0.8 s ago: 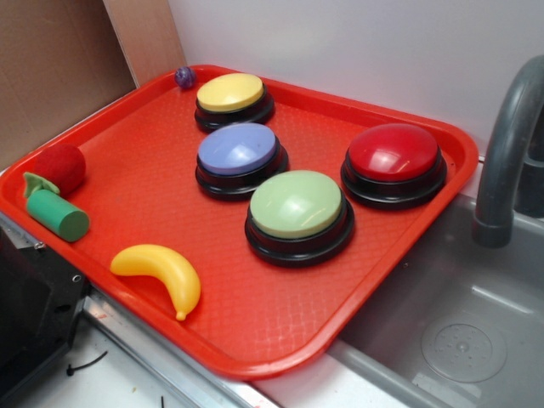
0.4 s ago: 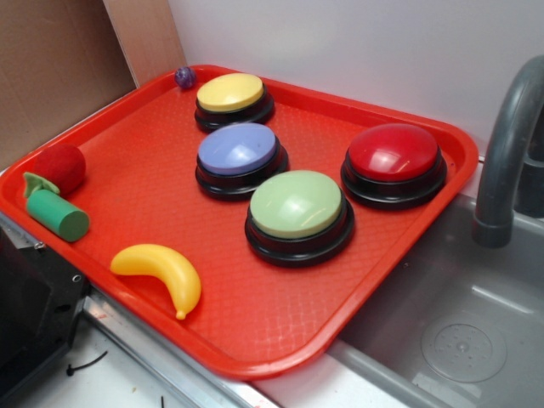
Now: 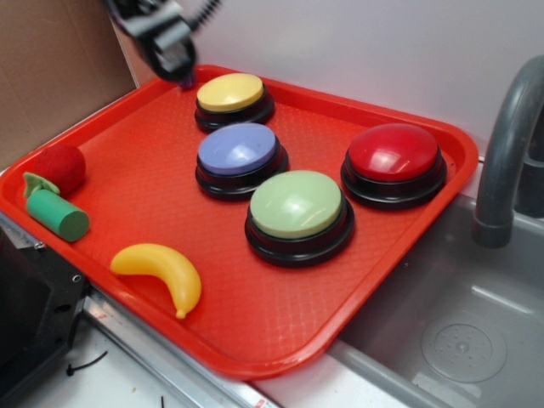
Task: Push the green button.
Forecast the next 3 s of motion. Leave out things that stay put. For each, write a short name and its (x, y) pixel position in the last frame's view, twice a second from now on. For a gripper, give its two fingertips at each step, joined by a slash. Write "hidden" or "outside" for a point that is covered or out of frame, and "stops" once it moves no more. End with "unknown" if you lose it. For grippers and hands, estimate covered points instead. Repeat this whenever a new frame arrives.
robot's right gripper: (162, 44)/(189, 78) (247, 134)/(244, 188) (275, 160)/(274, 210) (317, 181)/(313, 234) (299, 177)/(293, 230) (285, 159)/(279, 209) (264, 124)/(258, 174)

